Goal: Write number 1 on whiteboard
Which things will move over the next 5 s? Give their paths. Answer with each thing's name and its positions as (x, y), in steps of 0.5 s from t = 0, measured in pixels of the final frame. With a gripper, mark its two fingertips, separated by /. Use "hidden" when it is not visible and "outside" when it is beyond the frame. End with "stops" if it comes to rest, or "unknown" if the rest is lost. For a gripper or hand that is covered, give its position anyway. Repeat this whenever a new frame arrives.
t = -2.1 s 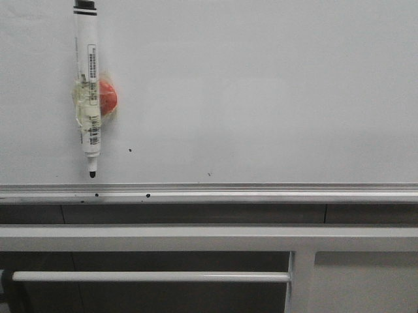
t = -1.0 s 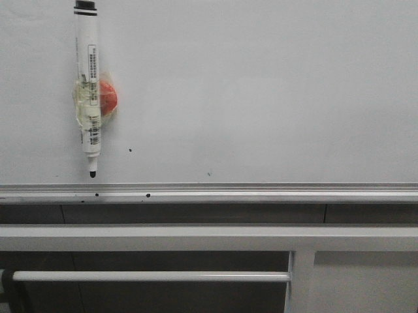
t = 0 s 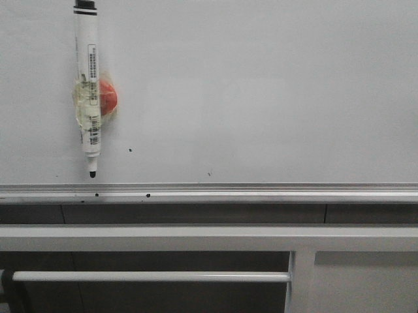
left gripper: outside outside outside outside outside outside outside outside outside (64, 143)/(29, 139) (110, 173)/(83, 168)

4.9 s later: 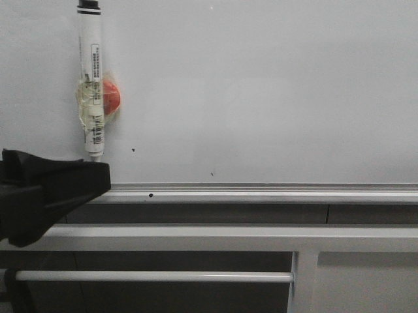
white marker with taped red magnet: (94, 88) (94, 88) (92, 89) (98, 93) (140, 96) (212, 90) (271, 98) (316, 113) (330, 116) (326, 115) (319, 120)
left gripper: (109, 177)/(82, 172) (115, 156)/(89, 153) (120, 148)/(97, 146) (130, 161)/(113, 159) (165, 171)/(150, 167) (223, 174)/(207, 167) (247, 180)/(232, 160) (250, 185)/(237, 150) (262, 183)/(251, 145) (258, 184)/(248, 146) (256, 189)/(245, 150)
right gripper: outside outside outside outside outside outside outside outside outside (323, 173)/(340, 91) (328, 141)/(336, 86)

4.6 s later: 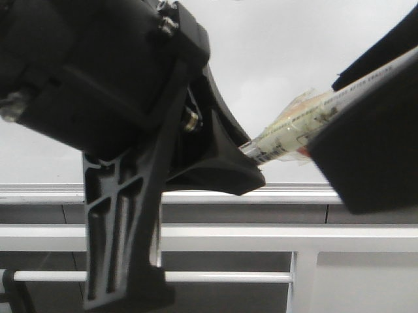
white marker with taped red magnet: (325, 115) (318, 121) (311, 122) (306, 115) (344, 60) (415, 23) (417, 91) (417, 2) (412, 3) (402, 0) (403, 3)
left gripper: (257, 185)/(247, 146) (256, 190)/(244, 151) (255, 192)/(239, 142) (255, 189)/(230, 114) (152, 214)/(150, 141) (137, 111)/(127, 87) (90, 59)/(78, 43) (98, 59)/(85, 42) (84, 55)/(72, 40) (78, 52)/(65, 38) (77, 50)/(63, 37)
right gripper: (323, 173)/(340, 91) (329, 133)/(336, 85) (328, 105)/(331, 78) (320, 94)/(325, 68) (385, 29)/(388, 10) outside outside outside outside outside outside

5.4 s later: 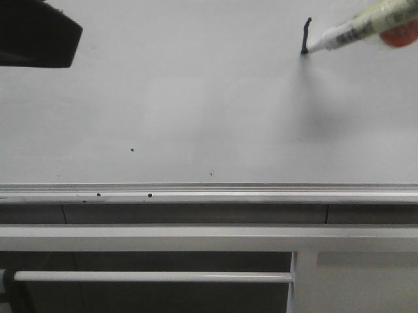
white marker with taped red magnet: (395, 14) (387, 85) (394, 113) (380, 88) (313, 61) (261, 41) (237, 25) (212, 9) (184, 10) (151, 34) (117, 58)
left gripper: (77, 48)/(64, 34) (78, 44)/(65, 31) (101, 54)/(83, 31) (192, 116)/(154, 52) (233, 161)/(184, 79) (231, 160)/(189, 84) (214, 149)/(187, 86) (197, 137)/(186, 87) (184, 134)/(174, 95) (179, 143)/(147, 112) (175, 152)/(121, 130)
right gripper: outside (408, 72)/(415, 57) (412, 104)/(417, 89) outside (345, 21)/(363, 24) (302, 9)/(325, 21) outside outside outside outside outside

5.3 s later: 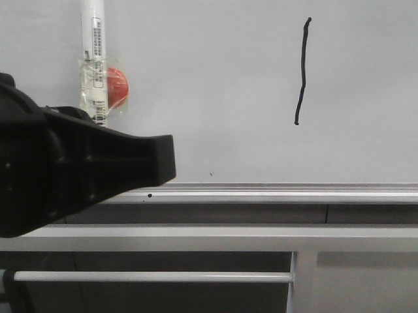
white marker with taped red magnet: (97, 73) (99, 94) (94, 103) (87, 108) (81, 103) (78, 99) stops
left gripper: (172, 158)/(104, 140) (175, 162)/(107, 147) (173, 157)/(109, 153) (170, 152)/(111, 156) (163, 140)/(111, 145) (156, 148)/(110, 147) (115, 140)/(67, 138) outside outside outside outside

